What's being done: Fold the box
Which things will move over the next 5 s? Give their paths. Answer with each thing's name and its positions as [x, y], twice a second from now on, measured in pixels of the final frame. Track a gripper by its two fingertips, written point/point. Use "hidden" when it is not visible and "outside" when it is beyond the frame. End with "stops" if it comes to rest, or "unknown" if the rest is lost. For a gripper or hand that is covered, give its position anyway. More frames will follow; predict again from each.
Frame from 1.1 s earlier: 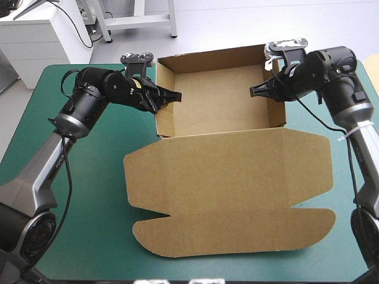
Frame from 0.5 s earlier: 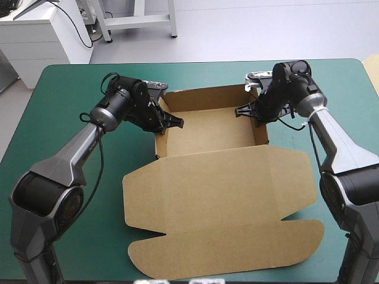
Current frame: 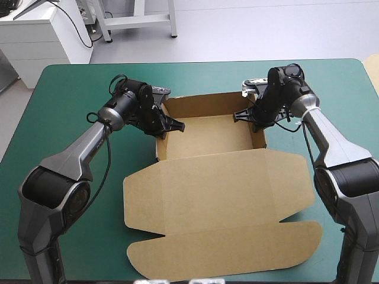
brown cardboard box: [219, 189] [220, 189] [220, 189] [220, 189] [220, 189] [220, 189] [230, 182] [264, 158] [324, 151] [338, 155] [340, 155]
left gripper: [159, 137]/[163, 138] [150, 137]/[167, 141] [141, 136]/[170, 142] [120, 112]/[142, 120] [95, 116]/[110, 132] [66, 184]/[80, 216] [67, 193]/[81, 225] [64, 192]/[80, 223] stops
right gripper: [254, 131]/[258, 130] [246, 131]/[264, 129] [238, 131]/[269, 128] [241, 121]/[271, 117] [242, 117]/[272, 113] [242, 128]/[266, 125] [263, 122]/[268, 121] [307, 106]/[311, 105] outside outside outside

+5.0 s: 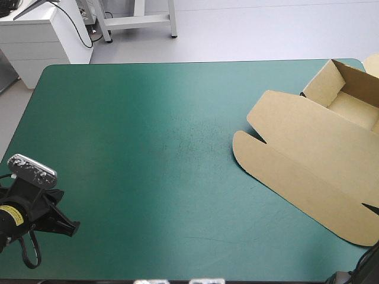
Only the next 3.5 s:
left gripper: [63, 192]/[79, 222] [63, 192]/[79, 222] [63, 192]/[80, 222] [68, 194]/[84, 223] [78, 204]/[91, 234] [87, 218]/[97, 249] [90, 228]/[99, 259] [93, 236]/[103, 265]
right gripper: outside outside outside [295, 93]/[323, 95] [283, 156]/[307, 146] [299, 238]/[315, 208] [302, 263]/[315, 227] [301, 267]/[314, 230]

